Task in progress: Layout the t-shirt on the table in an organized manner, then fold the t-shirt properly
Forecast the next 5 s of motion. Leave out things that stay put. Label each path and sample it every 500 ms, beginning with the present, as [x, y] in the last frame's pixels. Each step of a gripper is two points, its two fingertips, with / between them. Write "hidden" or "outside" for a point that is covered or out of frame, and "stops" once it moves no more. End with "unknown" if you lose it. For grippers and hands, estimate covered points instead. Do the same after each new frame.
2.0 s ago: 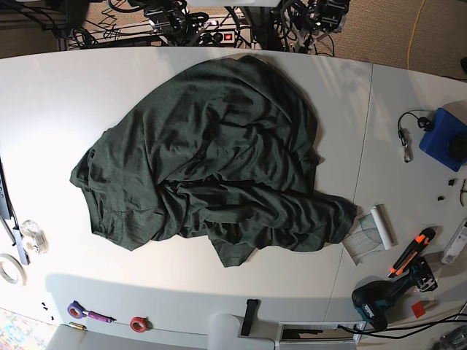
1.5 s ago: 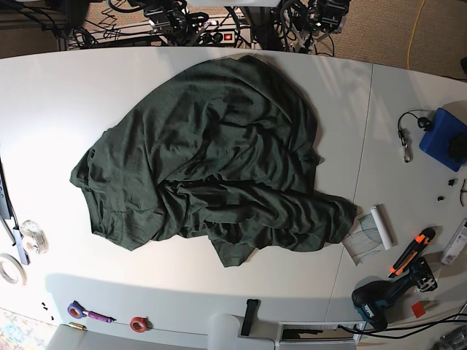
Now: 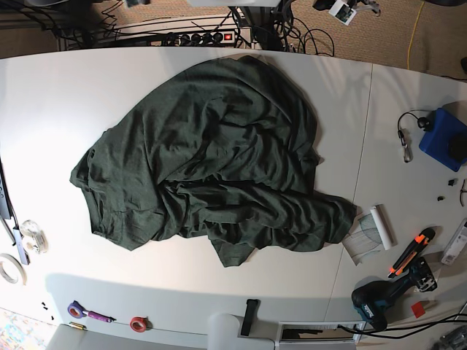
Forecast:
robot's left gripper: [318, 11]/[317, 10] [295, 13]/[294, 12] [300, 58]/[299, 57] [318, 96]/[317, 95] [331, 149]/[330, 148] [330, 169]/[316, 160] [325, 170]/[311, 161] stops
robot's right gripper: outside [105, 26]/[104, 26] [101, 70]/[101, 70] [98, 99]/[97, 99] [89, 130]/[89, 130] [102, 158]/[79, 161] [127, 175]/[103, 177] [103, 176]/[80, 175] [129, 180]/[108, 182] [152, 181]/[131, 184] [161, 173]/[141, 176]

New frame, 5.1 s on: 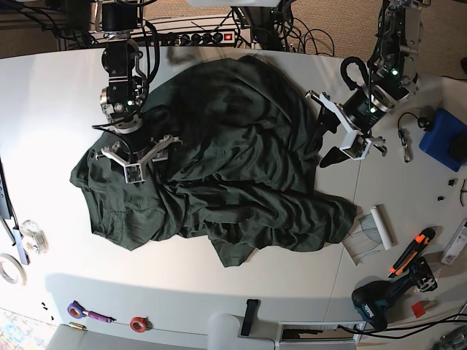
dark green t-shirt: [212, 166] [212, 169] [213, 172] [214, 175] [213, 181] stops
robot's right gripper: [161, 175]/[141, 178] [159, 178]/[143, 180] [148, 208]/[146, 208] [148, 249]/[147, 250] [145, 268]/[144, 268] [155, 259]/[134, 260] [118, 228]/[96, 234] [100, 162]/[86, 180] [85, 119]/[78, 139] [91, 117]/[85, 138] [82, 114]/[75, 135]

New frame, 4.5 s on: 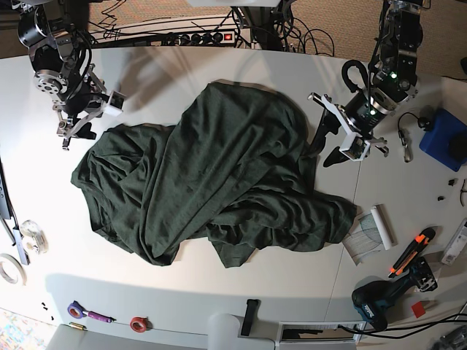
dark green t-shirt: [213, 181] [213, 181] [213, 181] [213, 181] [213, 181] [213, 181] [212, 181] [209, 188] [201, 197] stops
robot's left gripper: [326, 169]/[312, 159] [325, 168]/[311, 159] [325, 168]/[311, 159] [308, 149]/[297, 135] [271, 108]/[266, 89] [271, 118]/[266, 100] [270, 114]/[270, 113] [270, 201]/[269, 200] [318, 272]/[317, 271] [323, 255]/[308, 240] [281, 189]/[273, 168]
robot's right gripper: [91, 117]/[85, 138] [82, 114]/[75, 135] [94, 129]/[88, 149] [97, 141]/[96, 142] [99, 142]/[99, 143] [99, 141]/[99, 142] [99, 141]/[99, 142] [99, 141]/[99, 142] [99, 141]/[99, 142] [106, 141]/[105, 142] [106, 141]/[105, 142]

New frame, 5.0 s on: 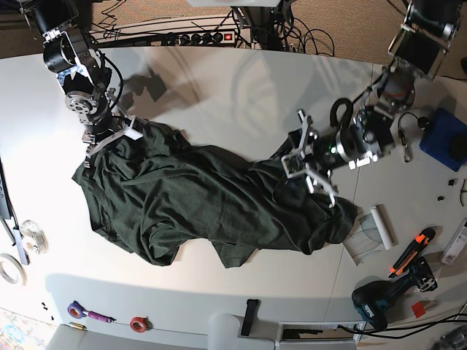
dark green t-shirt: [201, 198] [201, 198] [201, 198] [201, 198] [203, 200] [206, 205] [200, 211] [204, 188] [210, 168] [216, 155] [203, 132]
robot's left gripper: [281, 189]/[273, 168] [298, 177]/[290, 158] [304, 178]/[295, 162] [285, 170]/[285, 169] [283, 181]/[283, 180] [290, 206]/[290, 205] [302, 212]/[301, 212] [341, 197]/[340, 196] [378, 182]/[377, 181] [399, 155]/[398, 155] [398, 120]/[397, 119]
robot's right gripper: [106, 141]/[105, 142] [106, 141]/[105, 142] [106, 143]/[106, 144] [107, 147]/[107, 148] [98, 171]/[98, 171] [83, 209]/[83, 210] [44, 214]/[43, 214] [63, 183]/[62, 184] [34, 168]/[33, 169] [37, 126]/[36, 127] [44, 81]/[43, 82]

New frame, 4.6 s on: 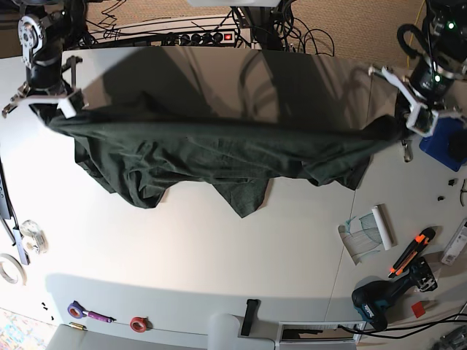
dark green t-shirt: [217, 152] [200, 127] [182, 101] [182, 101] [182, 101] [182, 101] [182, 101] [182, 101] [186, 106] [193, 120] [201, 133]
robot's left gripper: [398, 145]/[397, 144] [411, 124]/[410, 123] [437, 152]/[436, 151] [321, 77]/[307, 58] [271, 65]/[262, 43] [278, 67]/[269, 48] [286, 62]/[278, 44] [280, 74]/[279, 72] [261, 118]/[260, 116] [277, 220]/[276, 219] [321, 270]/[299, 255]
robot's right gripper: [40, 117]/[39, 117] [45, 75]/[44, 75] [18, 120]/[17, 121] [22, 123]/[21, 124] [25, 122]/[24, 123] [25, 122]/[24, 123] [25, 122]/[24, 123] [25, 122]/[24, 123] [26, 123]/[25, 123] [28, 149]/[27, 150] [37, 150]/[36, 150]

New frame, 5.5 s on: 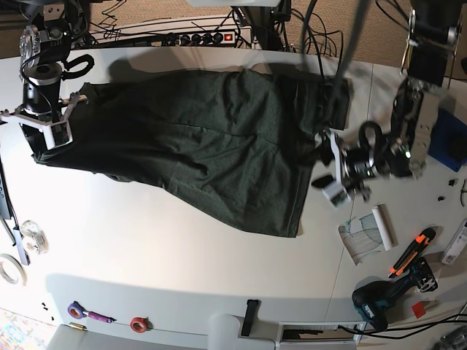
dark green t-shirt: [204, 139] [204, 139] [204, 137] [205, 136] [204, 130] [203, 152] [202, 182] [201, 211] [202, 214] [204, 211] [207, 207]
robot's left gripper: [312, 189]/[300, 171] [295, 153]/[286, 136] [296, 137]/[296, 135] [307, 135]/[306, 133] [313, 105]/[313, 103] [293, 148]/[292, 146] [326, 271]/[325, 269] [376, 293]/[374, 292] [361, 290]/[359, 289] [374, 296]/[353, 294] [355, 282]/[337, 276]
robot's right gripper: [37, 150]/[35, 150] [37, 150]/[35, 150] [37, 150]/[35, 150] [36, 149]/[35, 150] [36, 149]/[35, 149] [33, 157]/[31, 157] [20, 197]/[18, 197] [19, 234]/[18, 234] [59, 248]/[58, 248] [83, 265]/[69, 264] [68, 282]/[55, 280]

